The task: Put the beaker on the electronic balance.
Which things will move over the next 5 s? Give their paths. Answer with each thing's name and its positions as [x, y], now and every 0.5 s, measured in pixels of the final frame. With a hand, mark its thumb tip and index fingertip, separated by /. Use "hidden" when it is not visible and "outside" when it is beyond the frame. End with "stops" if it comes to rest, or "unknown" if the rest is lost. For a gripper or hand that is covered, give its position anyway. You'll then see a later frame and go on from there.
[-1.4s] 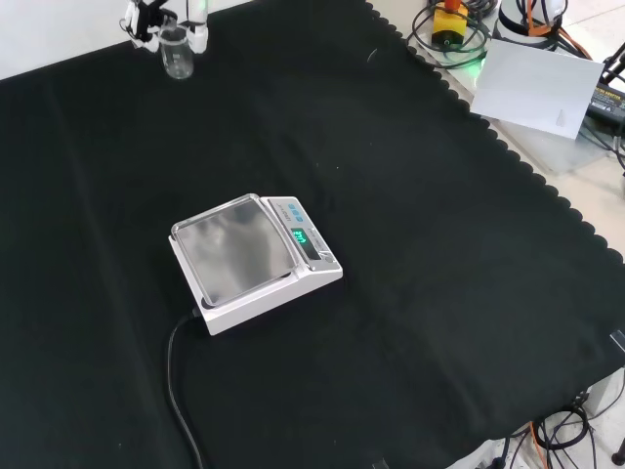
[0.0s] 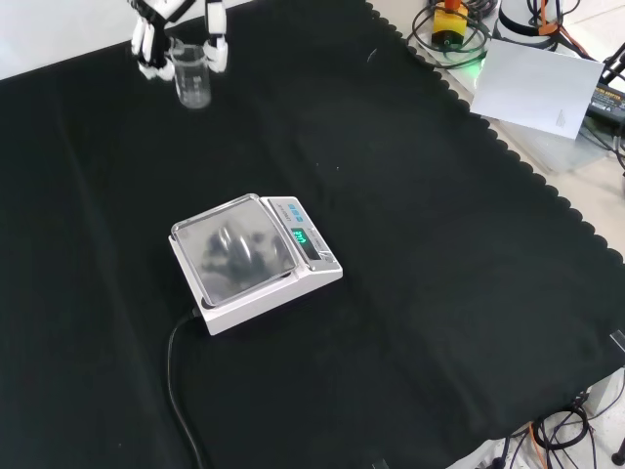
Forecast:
clear glass beaker: [191, 76] [210, 121] [225, 152] [240, 185] [246, 205] [250, 214] [243, 220] [236, 227] stops
white five-fingered robot hand: [207, 54]/[174, 68] [226, 97]/[193, 117] [239, 127]/[209, 150] [252, 159]/[225, 187] [258, 180]/[233, 209] [262, 191]/[237, 220] [256, 198]/[230, 225] [250, 205]/[223, 231] stops

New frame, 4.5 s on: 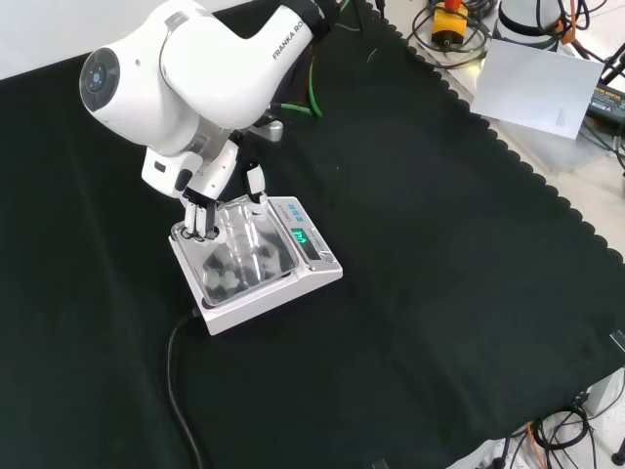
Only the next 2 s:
white five-fingered robot hand: [251, 207]/[225, 234] [253, 205]/[227, 233] [257, 202]/[204, 246] [256, 182]/[198, 225] [244, 148]/[217, 170]

